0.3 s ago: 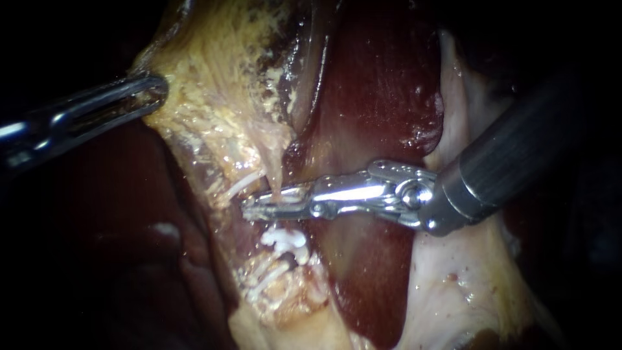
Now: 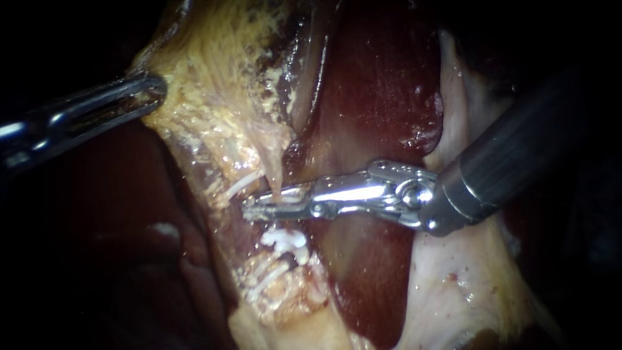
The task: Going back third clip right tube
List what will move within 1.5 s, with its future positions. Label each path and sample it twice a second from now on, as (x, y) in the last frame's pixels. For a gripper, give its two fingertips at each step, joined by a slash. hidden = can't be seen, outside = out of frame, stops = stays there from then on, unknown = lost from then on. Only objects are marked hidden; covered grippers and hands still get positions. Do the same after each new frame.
right gripper: (244, 202)/(244, 214) (259, 187)/(254, 215) (280, 179)/(277, 223) (333, 170)/(335, 225)

